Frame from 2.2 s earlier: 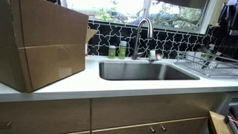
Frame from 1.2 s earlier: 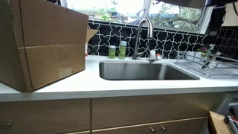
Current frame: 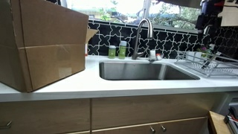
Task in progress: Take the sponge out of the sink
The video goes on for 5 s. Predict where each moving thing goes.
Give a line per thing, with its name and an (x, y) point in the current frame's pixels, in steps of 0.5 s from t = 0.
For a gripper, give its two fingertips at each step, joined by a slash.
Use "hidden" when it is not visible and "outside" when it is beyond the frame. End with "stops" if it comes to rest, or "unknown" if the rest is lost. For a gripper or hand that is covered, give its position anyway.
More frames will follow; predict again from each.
gripper: (211, 38)/(200, 39) (199, 54)/(187, 55) (194, 60)/(182, 60) (190, 64)/(176, 63) (179, 78)/(167, 76) (173, 84)/(162, 81) (172, 85)/(161, 82) (168, 88)/(158, 85) (165, 90)/(155, 88) (161, 91)/(155, 89) (159, 91)/(157, 90)

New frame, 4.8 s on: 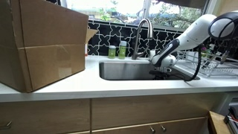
green sponge: hidden hidden hidden (164, 81) (169, 73) (174, 68) (183, 74) (187, 79) (187, 81) stops
gripper: (160, 91)/(156, 90) (158, 90)/(158, 90) (160, 88)/(159, 88) (163, 81)/(162, 81) (166, 71)/(166, 70) (174, 66)/(173, 66) (185, 72)/(184, 72) (186, 78)/(185, 78) (187, 79)/(180, 78) (187, 75)/(173, 73) (188, 75)/(173, 73)

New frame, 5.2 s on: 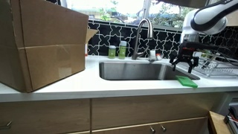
green sponge: (187, 82) (187, 82) (186, 82) (186, 82) (182, 82) (175, 82) (167, 82) (160, 82) (159, 82) (166, 82) (175, 82)
gripper: (189, 73)/(174, 71) (190, 74)/(182, 74) (190, 80)/(189, 80) (189, 83)/(188, 83) (186, 84)/(185, 84) (177, 84)/(176, 84) (169, 84)/(168, 84) (162, 83)/(161, 83) (161, 84)/(160, 84) (168, 84)/(167, 84) (178, 84)/(178, 84)

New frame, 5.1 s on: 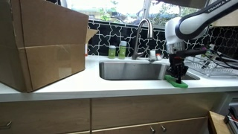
green sponge: (176, 82) (185, 82) (193, 82) (195, 82) (187, 82) (177, 82) (168, 82) (163, 82) stops
gripper: (179, 84)/(179, 84) (187, 84)/(186, 84) (196, 84)/(195, 84) (198, 84)/(197, 84) (192, 84)/(191, 85) (179, 84)/(178, 84) (170, 84)/(169, 84) (164, 84)/(163, 84) (164, 83)/(163, 83) (165, 72)/(162, 72) (181, 49)/(171, 48)

